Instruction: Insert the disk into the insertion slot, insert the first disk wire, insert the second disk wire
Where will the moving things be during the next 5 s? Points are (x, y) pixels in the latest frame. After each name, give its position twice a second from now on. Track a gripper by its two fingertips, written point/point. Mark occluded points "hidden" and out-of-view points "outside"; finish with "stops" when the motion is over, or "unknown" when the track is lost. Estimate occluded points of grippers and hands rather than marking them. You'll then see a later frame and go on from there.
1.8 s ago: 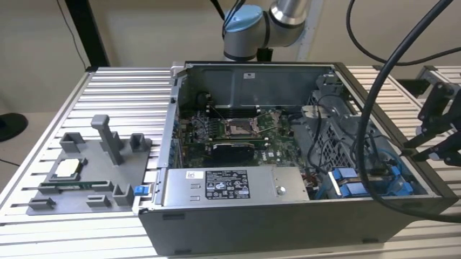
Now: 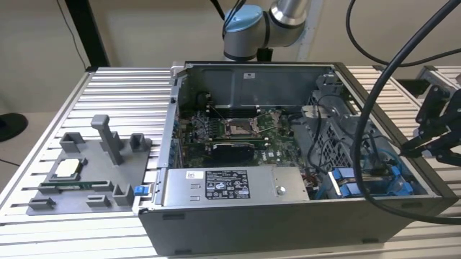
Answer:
gripper: (408, 151)/(408, 151) (408, 150)/(408, 150) (407, 149)/(407, 149) (403, 123)/(428, 172) (404, 123)/(429, 173) (406, 120)/(431, 170) (409, 122)/(433, 173) (410, 123)/(432, 175) (408, 124)/(428, 175) stops

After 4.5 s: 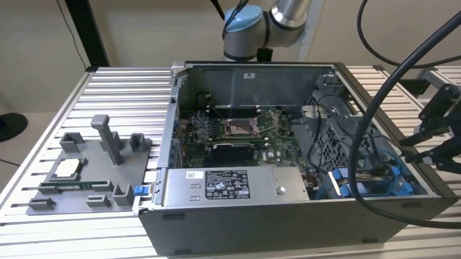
black disk cable: (375, 146) (375, 146) (375, 146) (375, 146) (375, 146) (375, 146) (375, 146) (375, 145) (373, 143) (372, 141) (369, 139)
gripper: (407, 125)/(425, 176) (407, 125)/(425, 176) (408, 126)/(426, 177) (408, 126)/(426, 177) (408, 126)/(426, 177) (409, 153)/(409, 153) (409, 153)/(409, 153) (410, 151)/(410, 151) (411, 146)/(411, 146) (407, 143)/(407, 143) (399, 140)/(399, 140)

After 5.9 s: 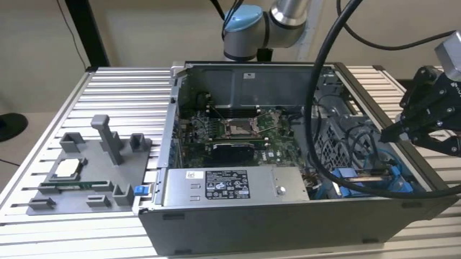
black disk cable: (362, 137) (359, 136) (357, 135) (354, 135) (352, 135) (352, 136) (353, 138) (353, 140) (354, 142) stops
gripper: (388, 136)/(388, 136) (383, 134)/(383, 134) (378, 133)/(378, 133) (373, 133)/(373, 133) (370, 134)/(370, 134) (369, 136)/(369, 136) (370, 140)/(370, 140) (372, 144)/(372, 144) (374, 147)/(374, 147) (375, 149)/(375, 149) (374, 151)/(374, 151)

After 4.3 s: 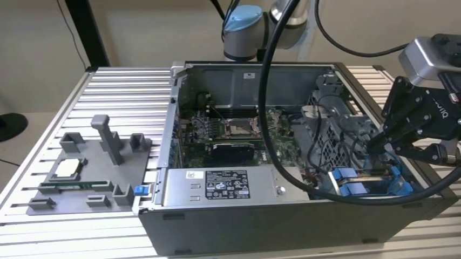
gripper: (375, 148)/(375, 148) (375, 151)/(375, 151) (374, 151)/(374, 151) (373, 153)/(373, 153) (369, 157)/(369, 157) (367, 160)/(367, 160) (370, 161)/(370, 161) (375, 161)/(375, 161) stops

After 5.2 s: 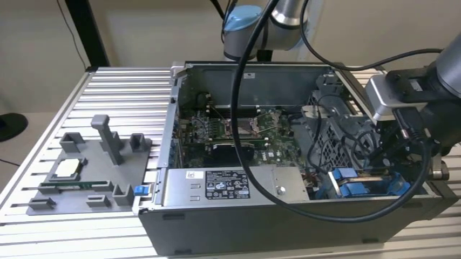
gripper: (378, 161)/(378, 161) (379, 161)/(379, 161) (377, 161)/(377, 161) (373, 162)/(373, 162) (370, 163)/(370, 163) (369, 161)/(369, 161) (369, 161)/(369, 161) (370, 159)/(370, 159) (364, 129)/(388, 176) (365, 125)/(388, 172) (363, 125)/(385, 172)

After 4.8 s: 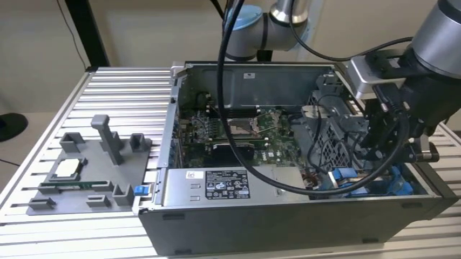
gripper: (363, 125)/(385, 173) (365, 121)/(389, 168) (369, 116)/(393, 165) (375, 120)/(399, 171) (383, 122)/(409, 173) (385, 121)/(409, 173) (385, 121)/(407, 174) (387, 123)/(410, 176) (385, 122)/(406, 175) (384, 123)/(404, 175) (386, 151)/(386, 151)

